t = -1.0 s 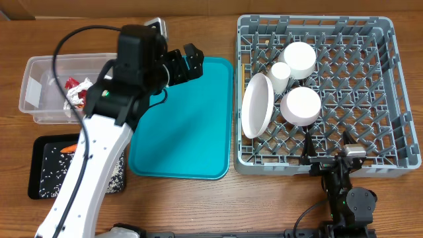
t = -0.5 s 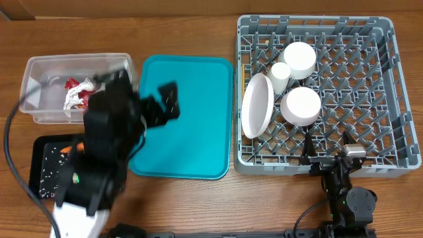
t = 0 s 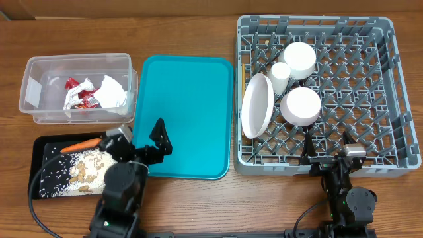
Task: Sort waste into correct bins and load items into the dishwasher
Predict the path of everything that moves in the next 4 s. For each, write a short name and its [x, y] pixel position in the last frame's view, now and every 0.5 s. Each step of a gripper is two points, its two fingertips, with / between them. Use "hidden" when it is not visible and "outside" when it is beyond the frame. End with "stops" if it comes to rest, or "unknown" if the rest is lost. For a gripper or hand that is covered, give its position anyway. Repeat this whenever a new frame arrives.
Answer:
robot's left gripper: [131, 128]/[160, 120] [128, 143]/[158, 136] [114, 141]/[149, 138] stops

